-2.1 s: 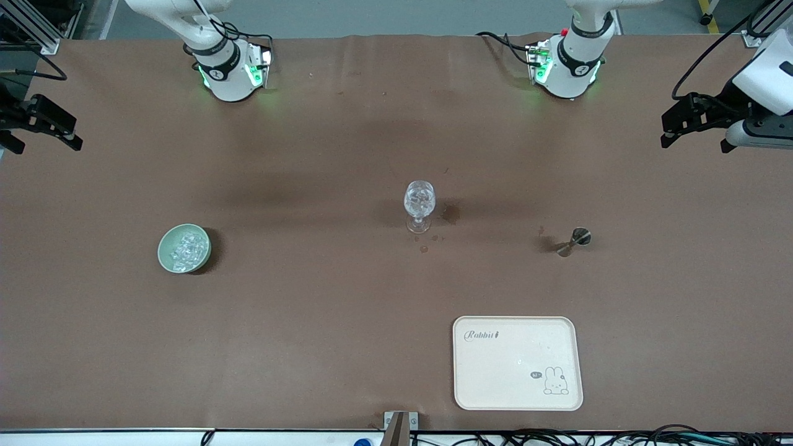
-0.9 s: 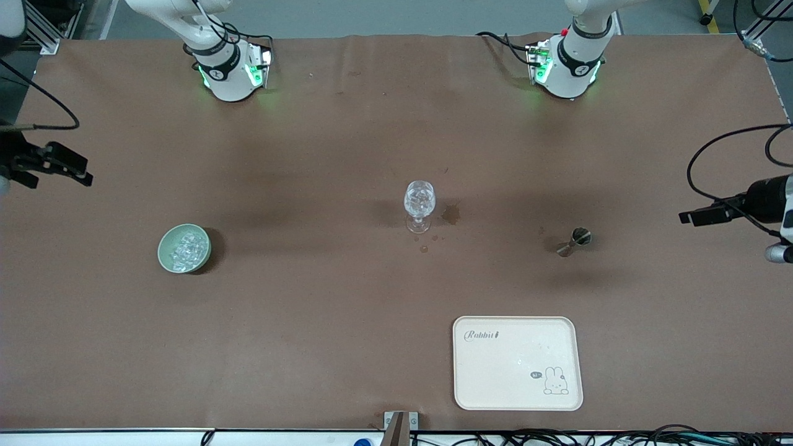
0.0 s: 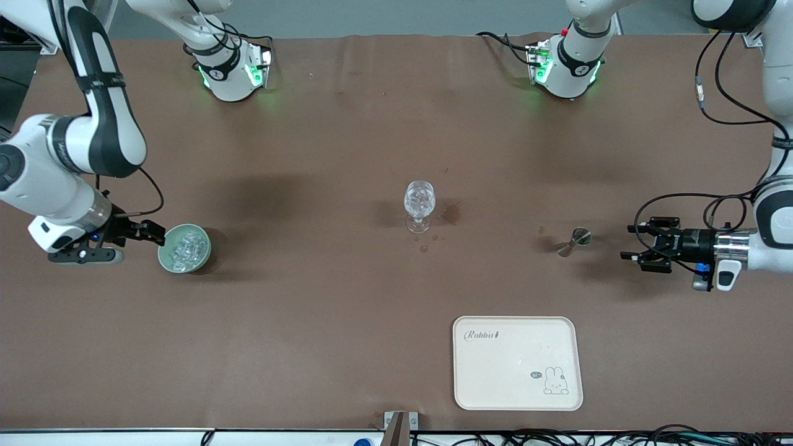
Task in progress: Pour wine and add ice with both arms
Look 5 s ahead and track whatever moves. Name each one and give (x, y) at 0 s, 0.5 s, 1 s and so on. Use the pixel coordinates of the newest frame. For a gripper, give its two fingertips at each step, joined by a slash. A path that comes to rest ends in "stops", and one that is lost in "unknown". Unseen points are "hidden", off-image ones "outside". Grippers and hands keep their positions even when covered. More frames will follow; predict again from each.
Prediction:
steel jigger: (575, 242) (575, 242) (575, 242) (575, 242) (575, 242) (569, 245) (558, 245) (531, 231) (486, 211) (441, 190) (434, 187)
clear ice cube: (191, 250) (191, 250) (191, 250) (191, 250) (191, 250) (190, 250) (184, 253) (169, 254) (149, 247) (128, 241) (102, 205)
robot's left gripper: (622, 254)/(629, 230) (596, 258)/(601, 233) (575, 258)/(579, 234) (567, 253)/(571, 235) (566, 249)/(568, 238) (565, 250)/(566, 243) (549, 253)/(550, 245) (519, 239)/(521, 230) (467, 214)/(470, 206) (450, 200)/(453, 192) (447, 197)/(450, 189)
robot's right gripper: (123, 243)/(160, 242) (145, 250)/(178, 249) (159, 250)/(182, 250) (167, 252)/(188, 252) (170, 250)/(190, 251) (177, 251)/(186, 251) (175, 253)/(184, 254) (152, 259)/(162, 259) (132, 254)/(143, 255) (115, 239)/(126, 239) (89, 203)/(101, 203)

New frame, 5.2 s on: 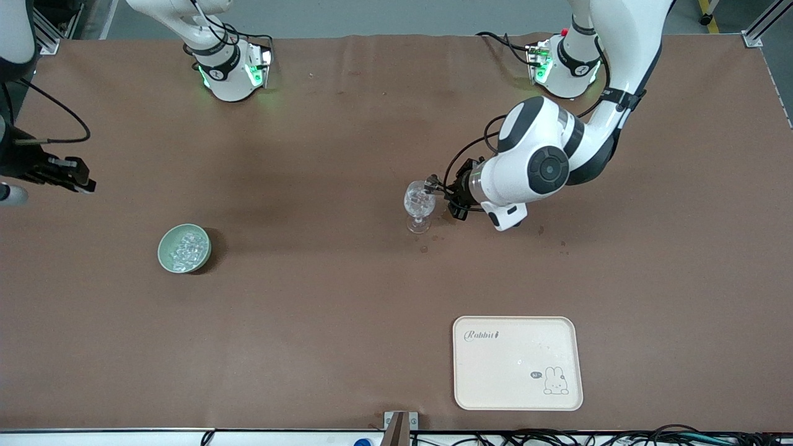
steel jigger: (431, 186) (429, 187) (426, 188) (424, 188) (422, 188) (432, 200) (473, 235) (518, 288) (544, 332) (548, 350) (548, 349)
clear ice cube: (92, 191) (82, 175) (82, 175) (82, 175) (82, 175) (84, 175) (121, 181) (252, 179) (380, 191) (429, 197) (439, 187)
robot's left gripper: (448, 197)/(450, 189) (448, 199)/(449, 191) (446, 199)/(448, 191) (444, 198)/(446, 191) (442, 200)/(444, 191) (449, 211)/(450, 202) (484, 245)/(484, 236) (520, 298)/(519, 288) (544, 343)/(540, 334) (543, 358)/(538, 350) (542, 355)/(538, 348)
robot's right gripper: (80, 188)/(93, 188) (71, 173)/(84, 172) (70, 172)/(83, 172) (70, 172)/(83, 172) (70, 172)/(83, 171) (71, 172)/(84, 171) (104, 178)/(117, 178) (244, 170)/(256, 173) (364, 188)/(375, 192) (413, 194)/(423, 199) (422, 181)/(432, 185)

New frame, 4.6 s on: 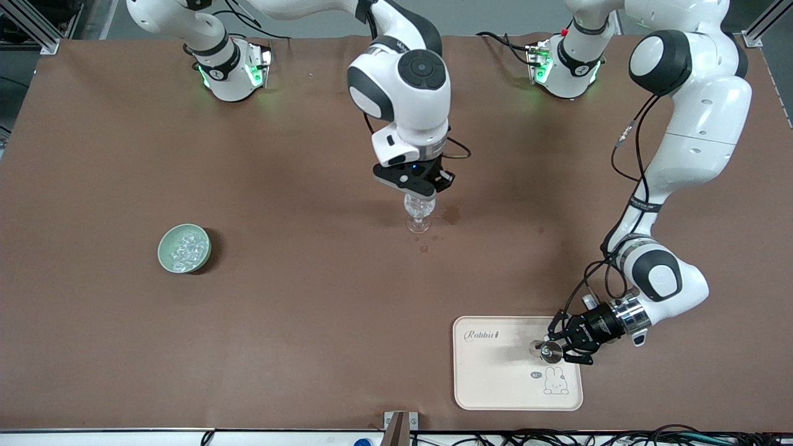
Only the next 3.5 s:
robot's left gripper: (542, 357)/(537, 349) (541, 355)/(537, 347) (547, 361)/(534, 338) (571, 367)/(553, 331) (606, 335)/(605, 298) (613, 299)/(636, 271) (646, 251)/(691, 239) (650, 187)/(706, 185)
robot's right gripper: (418, 189)/(428, 193) (420, 183)/(430, 187) (412, 185)/(427, 191) (389, 190)/(424, 203) (265, 211)/(308, 224) (143, 196)/(186, 207) (66, 180)/(111, 187) (41, 167)/(88, 169)

